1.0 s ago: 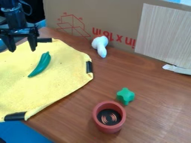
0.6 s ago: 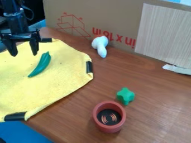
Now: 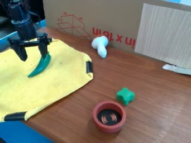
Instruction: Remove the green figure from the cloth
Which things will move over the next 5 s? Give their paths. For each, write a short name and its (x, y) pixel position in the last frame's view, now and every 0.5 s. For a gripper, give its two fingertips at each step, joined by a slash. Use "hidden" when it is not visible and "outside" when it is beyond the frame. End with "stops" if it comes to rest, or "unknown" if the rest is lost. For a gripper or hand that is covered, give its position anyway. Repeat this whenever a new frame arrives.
green chili pepper: (42, 65) (42, 65) (42, 65) (43, 64) (52, 60) (76, 61) (96, 68) (109, 74) (119, 73) (111, 74) (109, 74)
black robot gripper: (24, 61)/(44, 58) (30, 62)/(50, 60) (36, 67)/(55, 67) (39, 65)/(53, 66) (48, 62)/(61, 63) (71, 63)/(84, 64) (91, 69)/(104, 71) (104, 75)/(117, 76) (113, 75)/(125, 76) (101, 76)/(120, 78) (76, 59)/(99, 59)

